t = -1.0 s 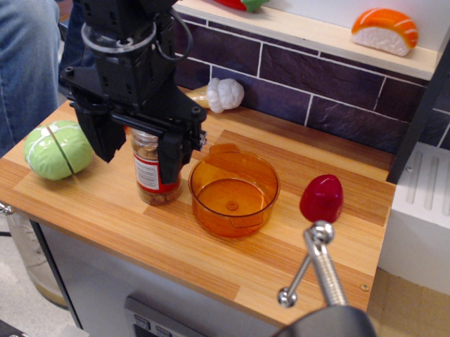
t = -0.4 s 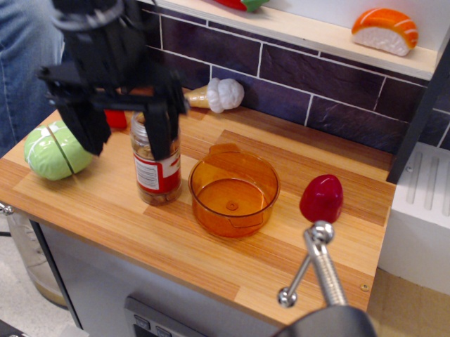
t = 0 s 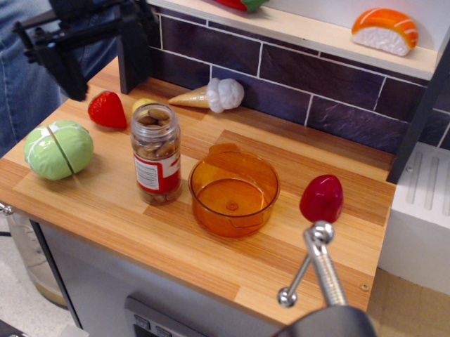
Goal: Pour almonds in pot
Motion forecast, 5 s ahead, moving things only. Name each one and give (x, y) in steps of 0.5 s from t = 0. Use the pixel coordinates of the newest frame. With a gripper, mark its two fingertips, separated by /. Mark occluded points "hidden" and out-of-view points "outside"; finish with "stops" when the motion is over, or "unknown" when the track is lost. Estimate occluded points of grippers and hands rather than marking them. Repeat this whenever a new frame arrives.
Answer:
clear almond jar with red label: (157, 156) (157, 156) (157, 156) (164, 159) (172, 166) (179, 172) (185, 178) (203, 140) (226, 121) (238, 119) (249, 117)
transparent orange pot: (234, 192) (234, 192) (234, 192) (234, 192) (241, 194) (248, 194) (255, 195) stops
brown almonds: (157, 158) (157, 158) (157, 158) (164, 161) (172, 168) (179, 173) (185, 179) (203, 140) (228, 124) (239, 124) (250, 124)
black robot gripper: (79, 98)/(143, 79) (83, 118)/(140, 99) (86, 138)/(137, 118) (107, 146)/(154, 124) (134, 159)/(180, 134) (146, 176)/(190, 151) (158, 193)/(200, 167) (178, 161)/(220, 134) (204, 147)/(250, 119) (214, 136)/(259, 111) (224, 126)/(269, 103)

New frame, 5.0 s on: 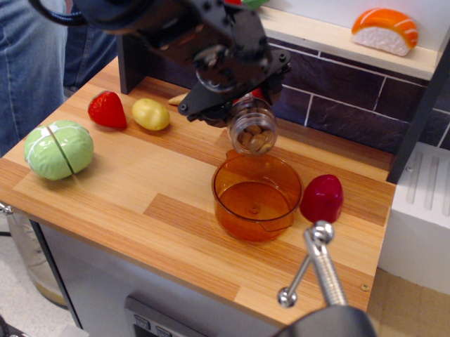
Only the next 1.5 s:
clear almond jar with red label: (249, 117) (254, 112) (259, 107) (258, 108)
brown almonds: (250, 124) (254, 126) (257, 130) (255, 179)
black robot gripper: (224, 126)/(269, 103) (231, 121)/(275, 99) (238, 118)/(281, 96) (238, 119)/(280, 98)

